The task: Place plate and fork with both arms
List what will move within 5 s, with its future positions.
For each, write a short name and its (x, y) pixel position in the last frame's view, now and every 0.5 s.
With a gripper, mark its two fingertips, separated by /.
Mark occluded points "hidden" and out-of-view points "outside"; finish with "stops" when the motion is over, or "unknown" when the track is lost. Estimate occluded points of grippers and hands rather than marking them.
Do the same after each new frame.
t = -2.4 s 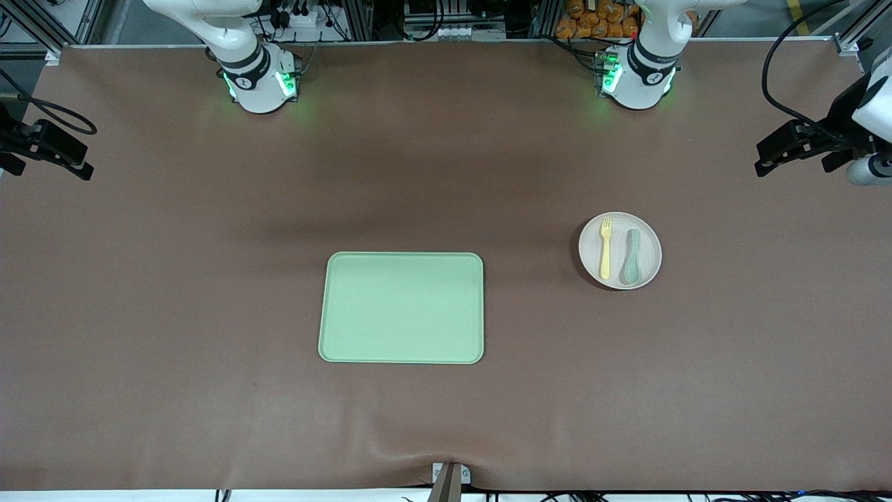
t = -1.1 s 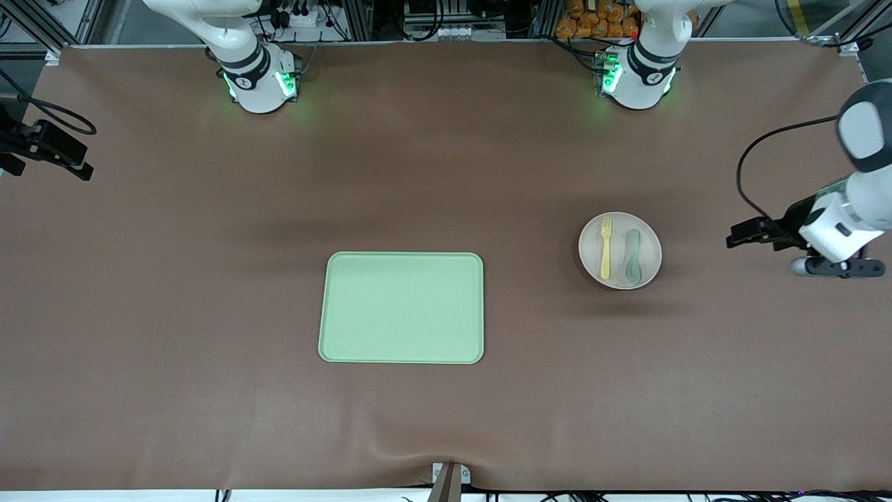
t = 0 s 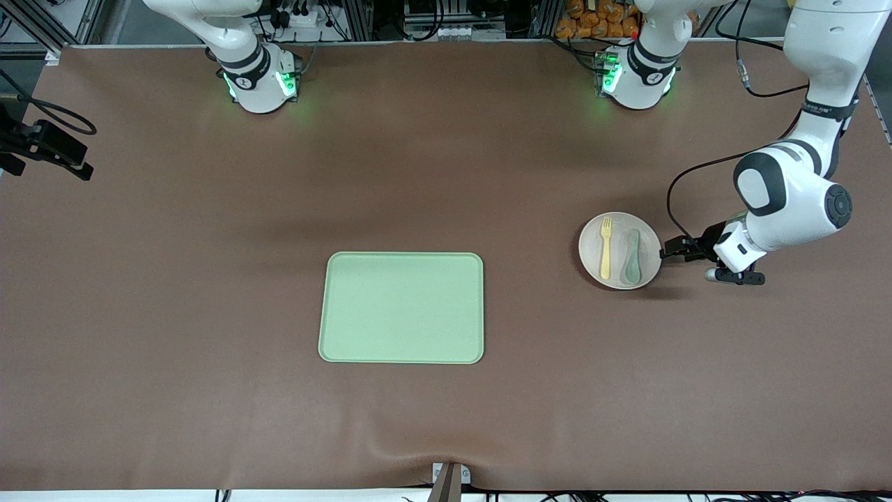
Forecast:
round beige plate: (620, 251) (620, 251) (620, 251) (617, 251) (615, 261) (607, 285) (559, 300) (484, 310) (435, 306) (423, 301) (424, 301)
yellow fork: (605, 248) (605, 248) (605, 248) (604, 249) (602, 261) (593, 283) (546, 298) (472, 308) (425, 304) (414, 300) (414, 300)
grey-green spoon: (631, 257) (631, 257) (631, 257) (630, 257) (630, 266) (623, 290) (576, 304) (502, 311) (453, 307) (439, 303) (439, 303)
robot's left gripper: (661, 256)/(685, 259) (653, 257)/(669, 259) (648, 258)/(657, 259) (650, 258)/(653, 259) (652, 263)/(653, 263) (654, 287)/(656, 287) (602, 305)/(604, 305) (529, 305)/(531, 305) (462, 300)/(464, 300) (460, 298)/(462, 298) (448, 307)/(469, 307)

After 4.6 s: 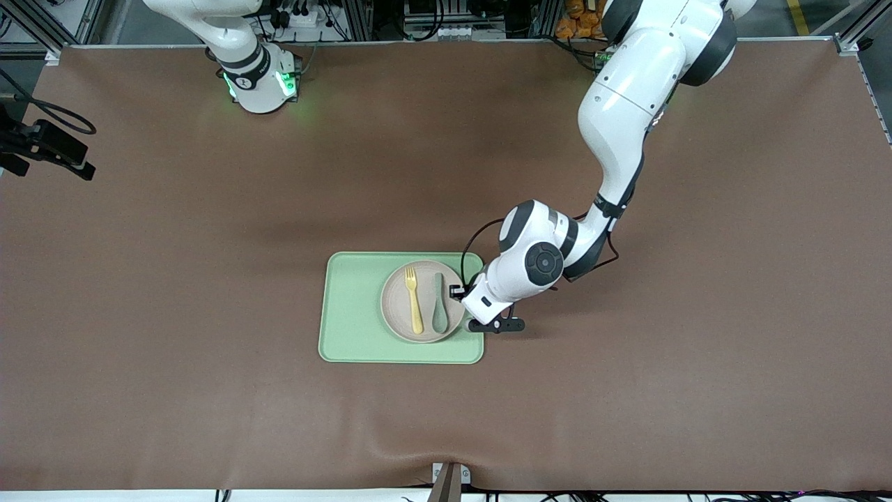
robot's left gripper: (459, 298)/(462, 298) (448, 309)/(472, 310) (528, 319)/(573, 318) (655, 285)/(705, 277) (746, 224)/(801, 219) (762, 183)/(820, 179) stops
robot's right gripper: (28, 171)/(90, 174) (28, 171)/(90, 175) (29, 171)/(90, 175) (32, 173)/(93, 177) (86, 203)/(143, 202) (162, 252)/(215, 246) (227, 284)/(273, 276) (286, 301)/(328, 292) (350, 305)/(390, 297) (385, 311)/(413, 305) (400, 302)/(424, 295)

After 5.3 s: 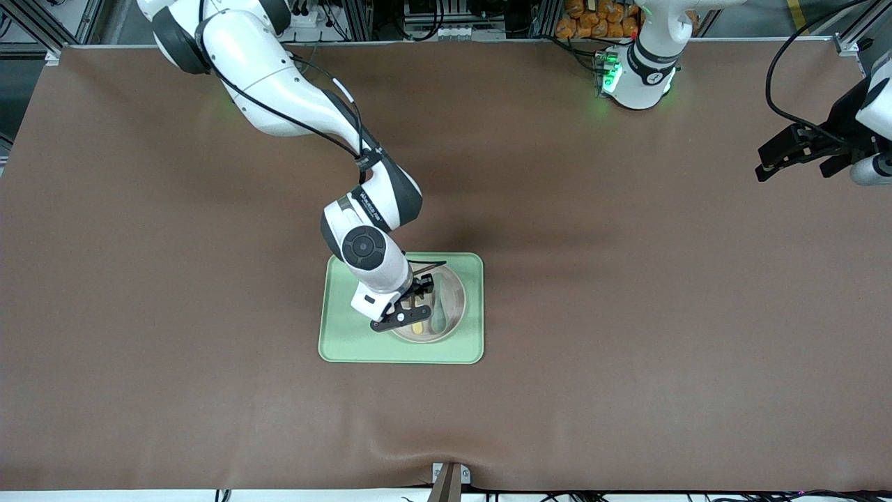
yellow fork: (414, 300) (414, 300) (414, 300) (412, 303) (410, 305) (385, 311) (360, 317) (354, 317) stops
robot's left gripper: (760, 177)/(819, 173) (760, 177)/(819, 173) (760, 177)/(819, 173) (761, 177)/(820, 173) (761, 177)/(820, 173) (761, 177)/(820, 173) (761, 177)/(820, 173) (760, 177)/(819, 173) (749, 174)/(808, 170) (736, 168)/(795, 166) (738, 169)/(796, 167)
robot's right gripper: (399, 302)/(421, 295) (398, 299)/(417, 294) (401, 294)/(419, 289) (406, 293)/(415, 291) (407, 298)/(410, 297) (376, 312)/(379, 312) (354, 312)/(357, 311) (356, 306)/(359, 305) (354, 306)/(365, 303) (340, 313)/(369, 305) (279, 321)/(313, 310)

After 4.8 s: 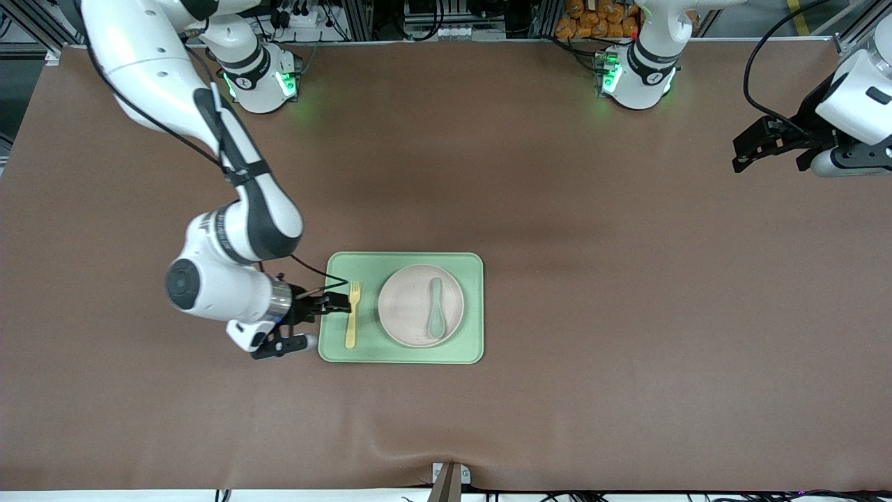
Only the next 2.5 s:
robot's right gripper: (315, 318)/(349, 309) (229, 319)/(265, 305) (182, 291)/(227, 282) (137, 227)/(189, 224) (116, 188)/(168, 188) (64, 187)/(123, 190)

